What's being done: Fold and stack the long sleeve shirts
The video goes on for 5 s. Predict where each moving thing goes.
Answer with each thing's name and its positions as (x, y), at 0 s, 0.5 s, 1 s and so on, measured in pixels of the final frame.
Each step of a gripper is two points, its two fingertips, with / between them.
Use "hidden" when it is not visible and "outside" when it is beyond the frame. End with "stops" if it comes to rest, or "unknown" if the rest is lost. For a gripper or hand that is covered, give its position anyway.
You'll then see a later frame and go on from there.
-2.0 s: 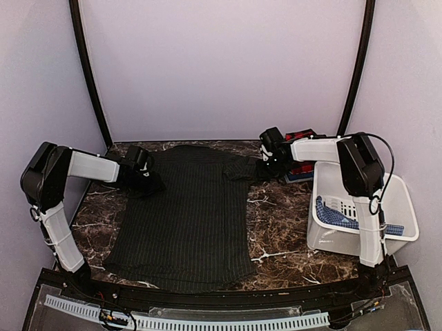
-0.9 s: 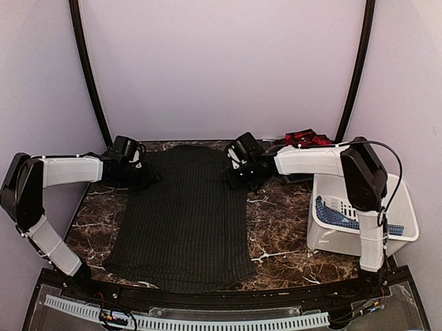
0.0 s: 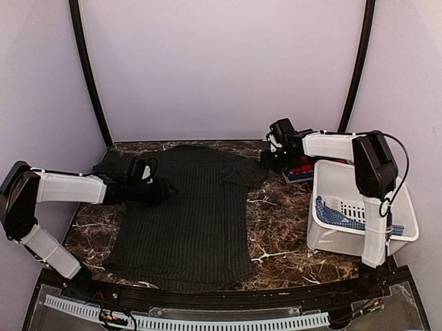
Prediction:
robot's left gripper: (168, 199)/(179, 192) (168, 194)/(178, 186) (166, 196)/(176, 188) (171, 193)/(180, 184) (197, 200)/(203, 183) (216, 200)/(221, 182) (205, 193)/(219, 184) (202, 171)/(215, 182) (214, 164)/(220, 186) (221, 174)/(223, 192) (222, 174)/(224, 189)
robot's right gripper: (260, 167)/(274, 166) (257, 176)/(269, 178) (262, 176)/(262, 176) (258, 165)/(258, 165) (231, 191)/(231, 191) (225, 200)/(225, 200) (226, 203)/(226, 203) (225, 193)/(225, 193) (224, 186)/(224, 186) (228, 187)/(228, 187) (228, 187)/(228, 187)

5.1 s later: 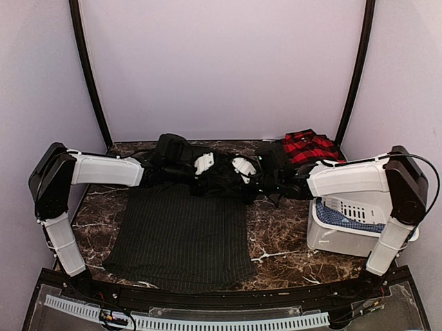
black pinstriped long sleeve shirt: (182, 219) (182, 219) (182, 218) (182, 216) (182, 213) (182, 213) (182, 213) (182, 213) (183, 211) (184, 206) (181, 204)
robot's left gripper: (222, 175)/(224, 189) (222, 180)/(224, 186) (218, 185)/(218, 186) (190, 139)/(190, 140) (163, 128)/(164, 128) (160, 125)/(160, 125) (161, 126)/(161, 125) (161, 125)/(161, 125) (163, 121)/(164, 121) (165, 106)/(166, 106) (149, 102)/(150, 102)
robot's right gripper: (228, 187)/(228, 187) (229, 185)/(229, 185) (228, 182)/(238, 173) (240, 165)/(254, 158) (245, 193)/(257, 188) (252, 253)/(262, 250) (245, 268)/(252, 267) (249, 271)/(249, 271) (263, 259)/(263, 259) (269, 257)/(269, 257) (244, 255)/(244, 255)

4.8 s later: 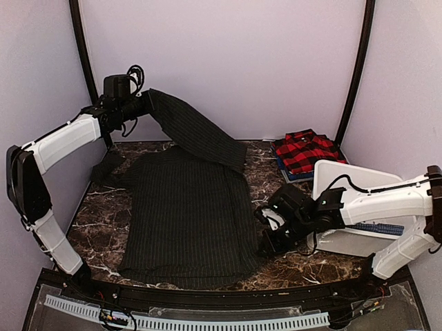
black pinstriped long sleeve shirt: (185, 203) (177, 204) (173, 205) (171, 203) (170, 202) (170, 203) (170, 203) (170, 205) (171, 207) (171, 210) (171, 211)
robot's left gripper: (155, 100)/(155, 99) (141, 103)/(142, 102) (129, 105)/(130, 105) (123, 96)/(123, 96) (123, 98)/(124, 98) (121, 98)/(121, 98) (120, 98)/(121, 97) (121, 105)/(121, 105) (121, 107)/(121, 107) (123, 118)/(123, 118) (125, 122)/(125, 122)
robot's right gripper: (258, 254)/(258, 254) (229, 261)/(229, 261) (221, 263)/(221, 263) (217, 264)/(217, 264) (208, 260)/(208, 260) (208, 263)/(209, 262) (207, 267)/(208, 267) (204, 267)/(209, 266) (188, 259)/(190, 257) (193, 277)/(195, 275) (193, 292)/(195, 290)

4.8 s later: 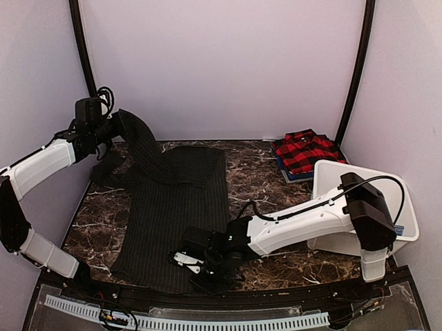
black pinstriped long sleeve shirt: (171, 211) (171, 211) (171, 212) (172, 216) (174, 221) stops
robot's left gripper: (124, 120)/(124, 120) (125, 121)/(126, 121) (128, 120)/(129, 120) (143, 134)/(144, 134) (180, 183)/(180, 183) (204, 209)/(204, 209) (218, 230)/(219, 231) (215, 248)/(217, 250) (213, 245)/(224, 253) (205, 222)/(217, 227) (168, 183)/(182, 180)
robot's right gripper: (196, 292)/(197, 290) (196, 266)/(199, 263) (216, 272)/(220, 267) (212, 267)/(218, 260) (236, 174)/(249, 171) (240, 186)/(253, 183) (241, 185)/(253, 182) (240, 188)/(252, 185) (240, 190)/(252, 186) (235, 195)/(247, 193) (210, 204)/(217, 203)

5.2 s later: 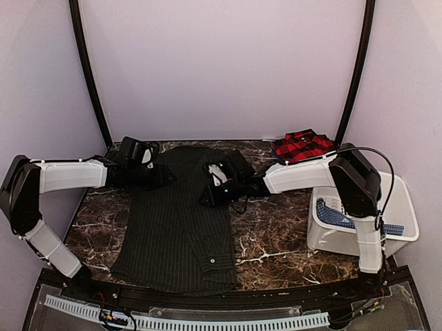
black pinstriped long sleeve shirt: (174, 222) (177, 219) (187, 211) (196, 205) (197, 206) (199, 207) (201, 207) (204, 209) stops
robot's left gripper: (163, 183)/(176, 179) (159, 185)/(171, 180) (161, 198)/(172, 191) (170, 219)/(182, 212) (173, 245)/(185, 240) (171, 263)/(183, 259) (171, 274)/(184, 271) (168, 279)/(181, 276) (163, 206)/(178, 201) (118, 166)/(133, 158) (109, 159)/(122, 150)
robot's right gripper: (199, 202)/(205, 201) (198, 201)/(202, 201) (216, 187)/(220, 188) (221, 183)/(226, 184) (222, 183)/(227, 184) (225, 182)/(230, 183) (225, 182)/(230, 183) (228, 184)/(233, 185) (226, 175)/(237, 175) (225, 139)/(246, 138) (252, 129)/(267, 137)

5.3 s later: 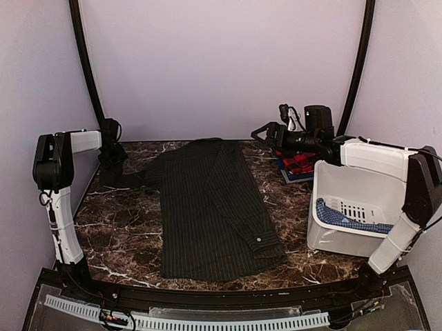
robot's left gripper: (110, 167)/(122, 160) (115, 166)/(115, 166) (111, 168)/(122, 162) (114, 173)/(125, 168) (123, 167)/(123, 166) (145, 163)/(145, 163) (162, 198)/(167, 197) (156, 175)/(166, 171) (160, 168)/(172, 163) (161, 170)/(173, 167) (165, 168)/(167, 167)
robot's right gripper: (252, 135)/(266, 143) (232, 141)/(252, 143) (241, 137)/(264, 134) (244, 132)/(269, 126) (242, 131)/(265, 125) (239, 131)/(260, 126) (235, 141)/(256, 136) stops

